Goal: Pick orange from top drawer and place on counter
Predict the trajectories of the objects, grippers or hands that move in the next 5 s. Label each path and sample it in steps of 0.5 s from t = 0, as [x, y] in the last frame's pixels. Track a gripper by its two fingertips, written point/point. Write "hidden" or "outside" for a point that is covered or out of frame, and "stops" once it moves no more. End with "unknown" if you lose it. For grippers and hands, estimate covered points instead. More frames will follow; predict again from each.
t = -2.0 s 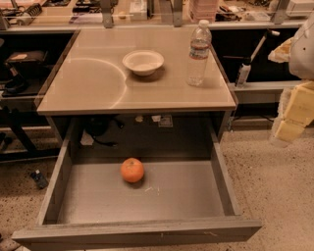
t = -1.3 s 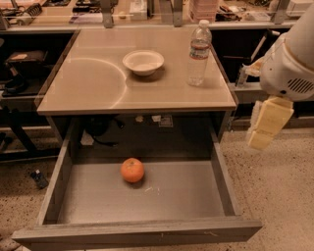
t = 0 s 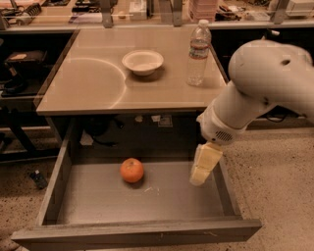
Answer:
robot gripper: [195, 183]/[198, 119] [182, 190]/[187, 132] [180, 195]/[186, 135] [163, 195]/[173, 138] [155, 193]/[166, 138] [148, 193]/[160, 139] [137, 196]/[152, 143] [131, 194]/[146, 144] [127, 193]/[143, 145] [124, 192]/[141, 146] [122, 192]/[138, 148]

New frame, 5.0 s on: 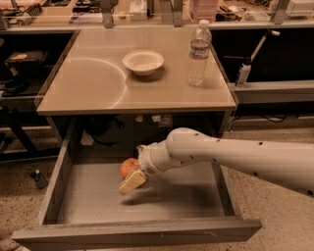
orange: [132, 170] [132, 170] [132, 170] [131, 170] [124, 168] [112, 162] [96, 148] [84, 124] [76, 100] [74, 81] [76, 73]
robot gripper: [122, 192]/[138, 148] [122, 185]/[133, 154] [123, 181]/[130, 158] [121, 181]/[128, 158] [113, 181]/[121, 156] [100, 175]/[108, 149] [82, 161]/[91, 135] [70, 138]/[81, 113] [63, 113]/[75, 90] [62, 94]/[72, 72] [65, 84]/[74, 64]

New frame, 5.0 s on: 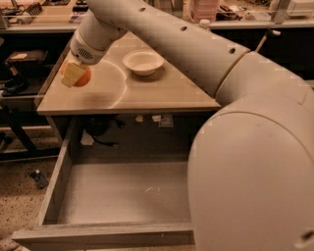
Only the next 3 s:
orange: [76, 73] [78, 71] [81, 72] [82, 75] stops
robot gripper: [65, 84]/[74, 64] [68, 81]/[76, 63] [73, 81]/[80, 64] [74, 84]/[81, 67] [73, 86]/[82, 66] [73, 88]/[84, 63] [72, 90]/[85, 60]

